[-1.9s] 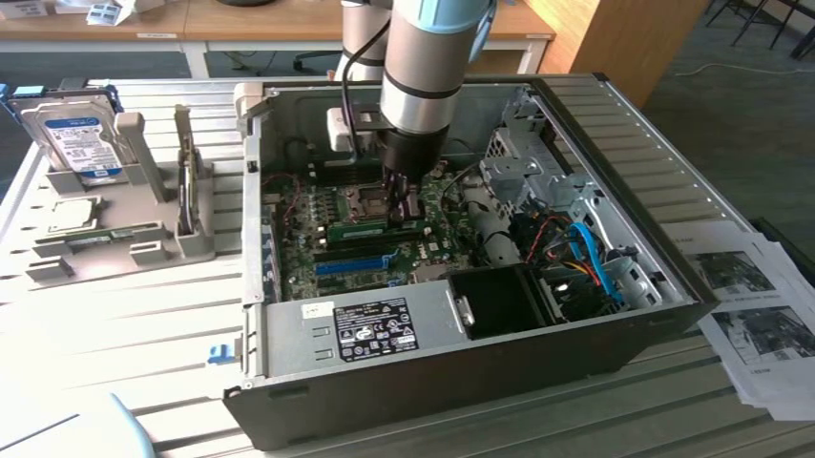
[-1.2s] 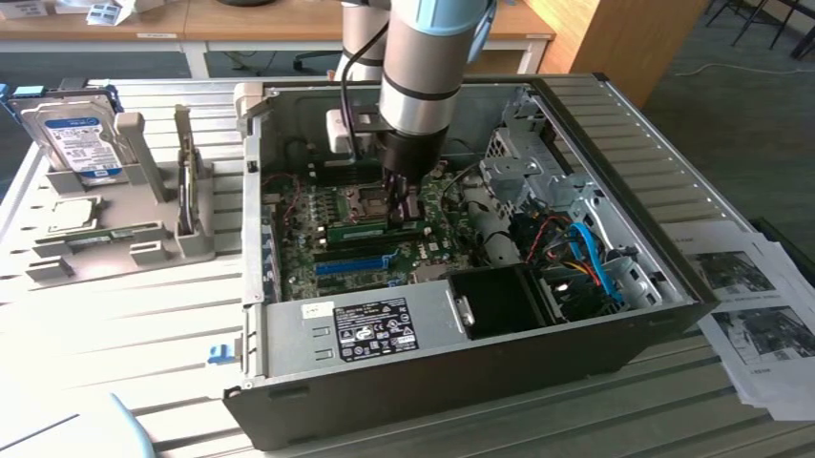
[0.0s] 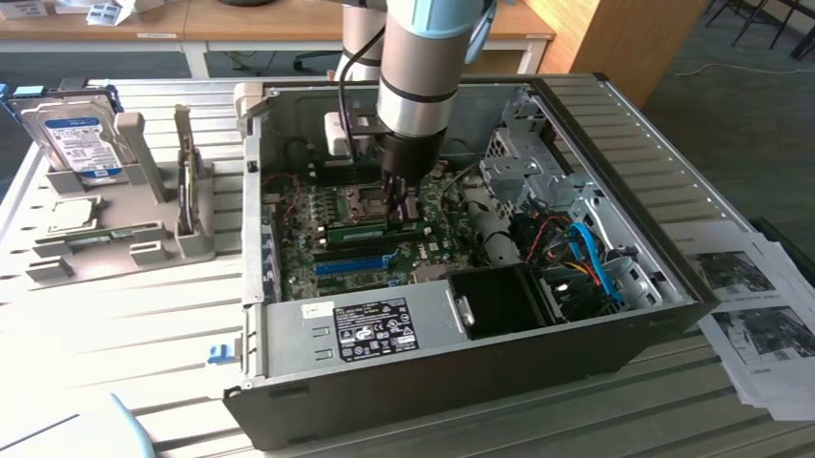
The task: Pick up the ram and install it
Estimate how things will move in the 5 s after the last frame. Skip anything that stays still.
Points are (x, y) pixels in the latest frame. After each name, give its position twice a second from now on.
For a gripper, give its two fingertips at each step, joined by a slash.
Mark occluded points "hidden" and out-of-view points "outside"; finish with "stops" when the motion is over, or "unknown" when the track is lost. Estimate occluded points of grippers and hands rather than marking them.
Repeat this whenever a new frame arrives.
black gripper: (395, 229)/(393, 224) (395, 229)/(393, 224) (395, 229)/(393, 224) (395, 229)/(393, 224) (395, 230)/(393, 222) (395, 231)/(392, 220) (396, 226)/(393, 215) (396, 219)/(394, 208) (397, 212)/(395, 201) (398, 205)/(396, 194) (399, 198)/(397, 186)

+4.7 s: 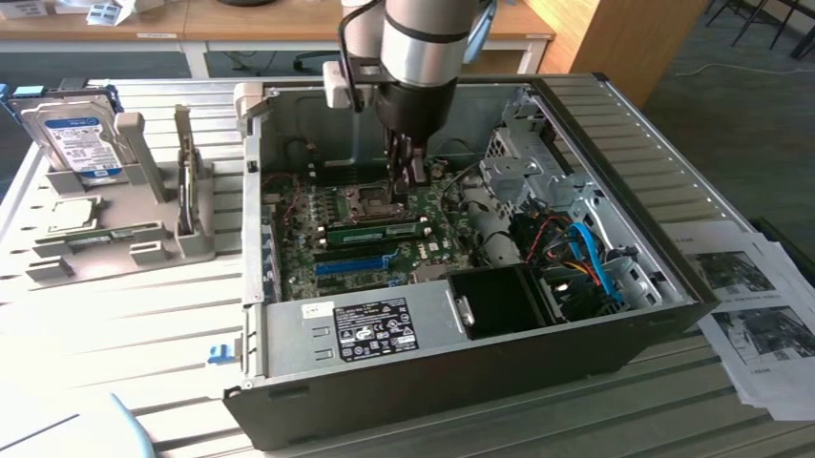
black gripper: (399, 202)/(396, 191) (400, 195)/(397, 183) (401, 187)/(399, 176) (402, 180)/(400, 169) (403, 173)/(401, 162) (405, 168)/(402, 156) stops

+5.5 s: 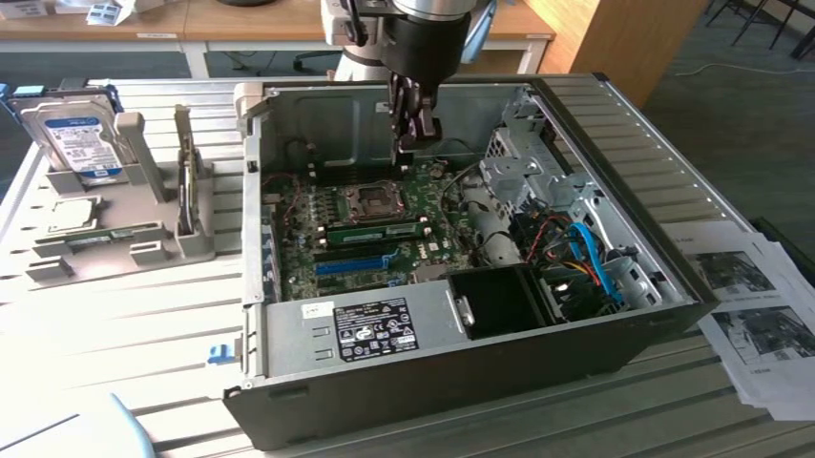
black gripper: (404, 164)/(402, 159) (404, 164)/(402, 159) (404, 164)/(402, 159) (404, 164)/(402, 159) (405, 164)/(403, 159) (409, 163)/(408, 158) (419, 162)/(418, 157) (428, 162)/(427, 157) stops

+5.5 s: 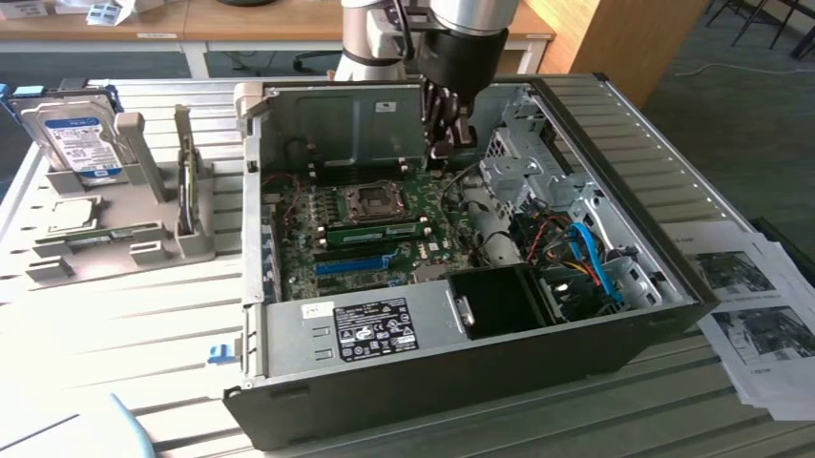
black gripper: (434, 168)/(433, 163) (434, 173)/(433, 168) (434, 177)/(433, 172) (432, 181)/(431, 176) (431, 184)/(430, 179) (431, 186)/(429, 181) (430, 188)/(428, 183) (429, 191)/(428, 186) (429, 194)/(428, 189) (428, 199)/(426, 194) (427, 204)/(425, 198)

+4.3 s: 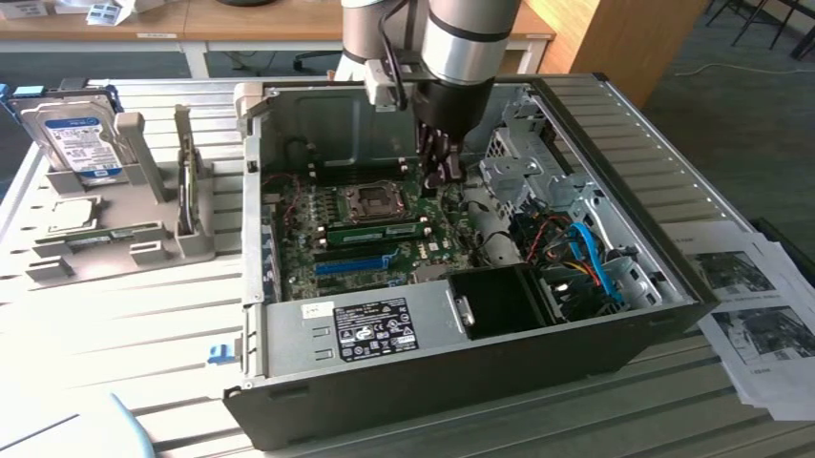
black gripper: (428, 197)/(427, 192) (427, 202)/(426, 197) (427, 204)/(425, 199) (427, 205)/(425, 200) (427, 205)/(425, 200) (426, 207)/(425, 202) (425, 211)/(424, 206) (425, 213)/(423, 208) stops

